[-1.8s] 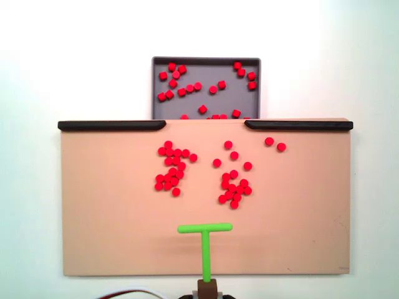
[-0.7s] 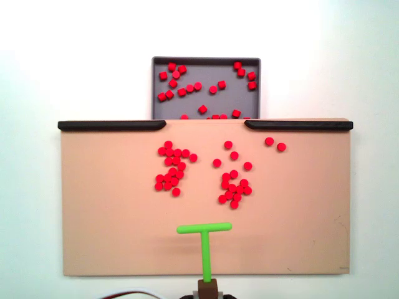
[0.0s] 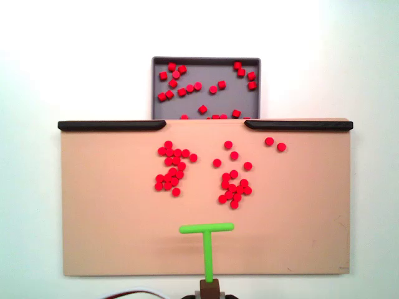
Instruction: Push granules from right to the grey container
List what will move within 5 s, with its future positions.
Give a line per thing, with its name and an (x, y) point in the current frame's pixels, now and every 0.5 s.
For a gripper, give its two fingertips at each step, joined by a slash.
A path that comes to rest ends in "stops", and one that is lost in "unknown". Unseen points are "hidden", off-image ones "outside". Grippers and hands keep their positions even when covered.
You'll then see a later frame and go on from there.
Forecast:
green T-shaped pusher: (208, 252) (208, 252) (208, 252) (214, 240) (267, 236) (331, 228) (333, 210) (327, 194) (322, 178) (317, 165) (308, 163)
black robot gripper: (197, 293)/(223, 293) (197, 293)/(223, 293) (201, 294)/(226, 293) (221, 283)/(243, 273) (292, 270)/(308, 249) (360, 255)/(373, 232) (362, 236)/(374, 214) (356, 220)/(366, 197) (350, 204)/(359, 181) (344, 190)/(352, 167) (335, 187)/(343, 164)

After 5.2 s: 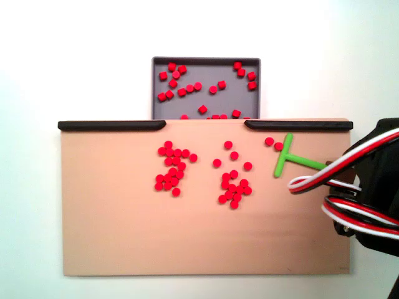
green T-shaped pusher: (305, 162) (294, 159) (282, 157) (270, 156) (264, 154) (261, 153) (257, 149) (252, 143) (244, 134) (231, 123) (230, 95)
red granule: (269, 141) (263, 138) (256, 135) (244, 133) (237, 132) (234, 131) (231, 130) (226, 124) (221, 115) (219, 88) (219, 88)
red granule: (279, 146) (267, 145) (254, 143) (243, 141) (235, 139) (233, 139) (229, 137) (223, 134) (216, 129) hidden (233, 96)
red granule: (247, 166) (247, 166) (247, 166) (237, 165) (231, 164) (228, 163) hidden hidden (221, 159) hidden hidden
red granule: (234, 156) (234, 156) (234, 156) (234, 156) (231, 155) (229, 155) hidden hidden (213, 148) (213, 148) hidden
red granule: (228, 145) (228, 145) (228, 145) (228, 145) (228, 145) (228, 145) hidden hidden (212, 136) (196, 125) (196, 125)
red granule: (203, 110) (203, 110) (203, 110) (203, 110) (203, 110) (203, 110) (203, 110) (203, 110) (203, 110) (191, 101) hidden
black robot gripper: (332, 185)/(339, 163) (320, 181)/(327, 159) (309, 177)/(315, 154) (297, 173)/(302, 151) (290, 171)/(295, 148) (287, 169)/(292, 147) (282, 167)/(289, 145) (274, 162)/(283, 141) (264, 157)/(276, 137) (241, 149)/(257, 133) (224, 135)/(249, 130)

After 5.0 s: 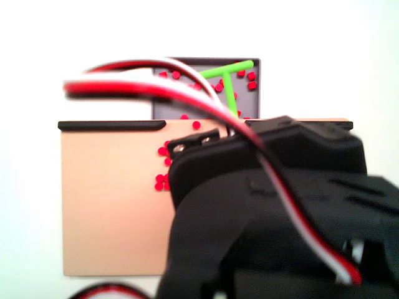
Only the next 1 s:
green T-shaped pusher: (230, 95) (203, 227) (204, 261)
black robot gripper: (224, 135)/(249, 130) (191, 269)/(216, 270) outside

